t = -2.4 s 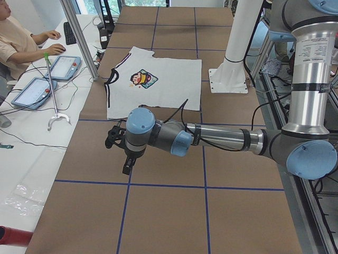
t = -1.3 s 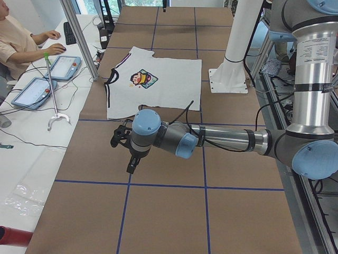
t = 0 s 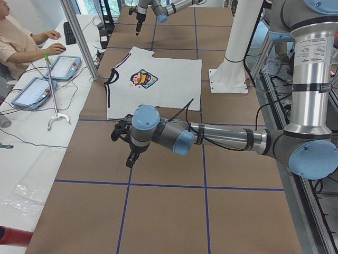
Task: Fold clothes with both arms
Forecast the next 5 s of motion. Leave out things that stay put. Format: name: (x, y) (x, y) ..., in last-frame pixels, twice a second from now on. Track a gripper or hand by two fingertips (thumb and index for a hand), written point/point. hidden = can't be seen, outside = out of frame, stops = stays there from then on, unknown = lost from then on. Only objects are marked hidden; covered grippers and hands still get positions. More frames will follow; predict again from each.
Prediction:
hand on the left: (57, 39)/(61, 36) (57, 39)/(61, 36) (59, 35)/(63, 32) (61, 30)/(65, 27) (63, 26)/(67, 22) stops
robot's left gripper: (131, 164)/(140, 147) (131, 160)/(141, 144) (131, 158)/(141, 143) (130, 158)/(141, 142) (130, 157)/(141, 142) (130, 157)/(141, 142) (130, 156)/(141, 141) (130, 156)/(141, 141) (130, 154)/(141, 139) stops
robot's right gripper: (137, 37)/(139, 33) (136, 41)/(138, 38) (135, 46)/(137, 42) (132, 48)/(134, 44) (131, 49)/(133, 46) (132, 48)/(133, 47) (131, 48)/(131, 48) (129, 58)/(129, 58) (126, 62)/(126, 62) (125, 61)/(125, 61) (122, 60)/(125, 57)

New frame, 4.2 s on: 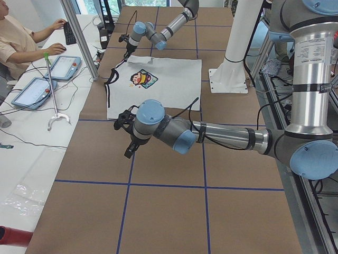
robot's left gripper: (130, 154)/(141, 139) (130, 154)/(141, 139) (128, 151)/(139, 137) (129, 140)/(137, 125) (125, 122)/(130, 110) (116, 121)/(120, 110) (112, 120)/(115, 111) (111, 120)/(113, 113) (110, 120)/(111, 115) (109, 110)/(110, 110) (115, 93)/(115, 93)
robot's right gripper: (125, 62)/(125, 62) (124, 61)/(125, 60) (123, 57)/(127, 53) (137, 45)/(140, 43) (144, 39)/(148, 37) (150, 35)/(153, 33) stops

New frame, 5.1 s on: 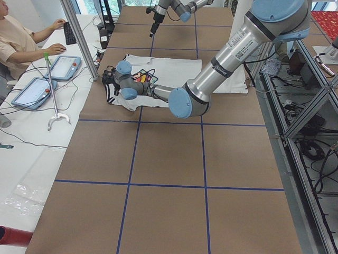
robot's left gripper: (117, 92)/(117, 91) (119, 90)/(119, 89) (118, 91)/(118, 91) (116, 89)/(116, 89) (119, 87)/(120, 78) (139, 88)/(140, 77) (151, 91)/(151, 79) (155, 89)/(155, 77) stops
robot's right gripper: (151, 38)/(153, 35) (151, 38)/(153, 35) (150, 39)/(153, 36) (150, 39)/(153, 36) (151, 40)/(154, 37) (160, 46)/(164, 43) (179, 50)/(185, 47) (197, 57)/(203, 54) (200, 59)/(205, 56) stops

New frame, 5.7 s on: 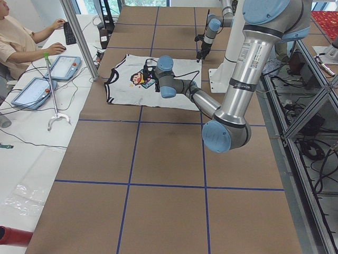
robot's left gripper: (156, 90)/(157, 77) (157, 90)/(157, 77) (162, 90)/(161, 78) (179, 96)/(176, 85) (193, 105)/(189, 95) (197, 108)/(192, 99) (200, 109)/(195, 101) (200, 110)/(196, 103) (200, 111)/(197, 105) (200, 110)/(197, 106) (201, 103)/(201, 103)
robot's right gripper: (197, 63)/(202, 60) (197, 61)/(198, 61) (198, 60)/(198, 60) (198, 58)/(198, 57) (197, 57)/(197, 56) stops

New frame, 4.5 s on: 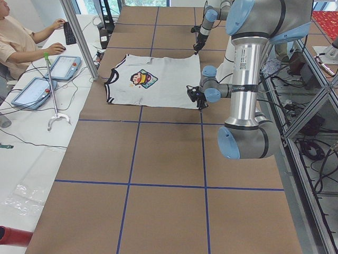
white cartoon-print T-shirt: (155, 81) (156, 81) (158, 80) (161, 79) (161, 79) (157, 80) (154, 81) (151, 81) (149, 81) (147, 81) (145, 82)
robot's left gripper: (200, 110)/(197, 106) (201, 103)/(201, 103) (208, 93)/(208, 92) (212, 88)/(212, 88) (212, 88)/(212, 88) (209, 88)/(209, 88) (187, 80)/(187, 80) (167, 81)/(167, 81) (151, 85)/(151, 85) (138, 92)/(138, 92) (134, 95)/(134, 95)
robot's right gripper: (195, 55)/(196, 55) (195, 55)/(196, 55) (198, 53)/(198, 53) (203, 49)/(203, 49) (206, 48)/(206, 48) (200, 45)/(200, 45) (181, 43)/(182, 43) (163, 41)/(163, 41) (149, 42)/(149, 42) (141, 46)/(141, 46) (138, 50)/(138, 50)

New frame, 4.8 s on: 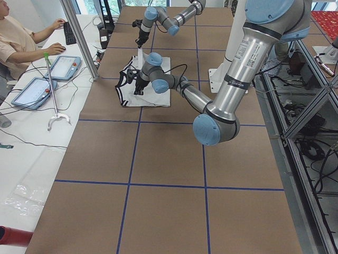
robot's left gripper: (135, 94)/(135, 94) (132, 97)/(132, 97) (130, 99)/(130, 98) (128, 101)/(128, 95) (128, 99)/(128, 93) (130, 96)/(129, 90) stops
robot's right gripper: (139, 49)/(140, 49) (138, 51)/(138, 51) (136, 52)/(137, 51) (137, 51)/(140, 50) (154, 51)/(158, 49) (164, 55)/(169, 53) (167, 58)/(171, 56) (167, 59)/(171, 57) (168, 59)/(170, 58) (168, 58)/(168, 58) (173, 53)/(173, 53)

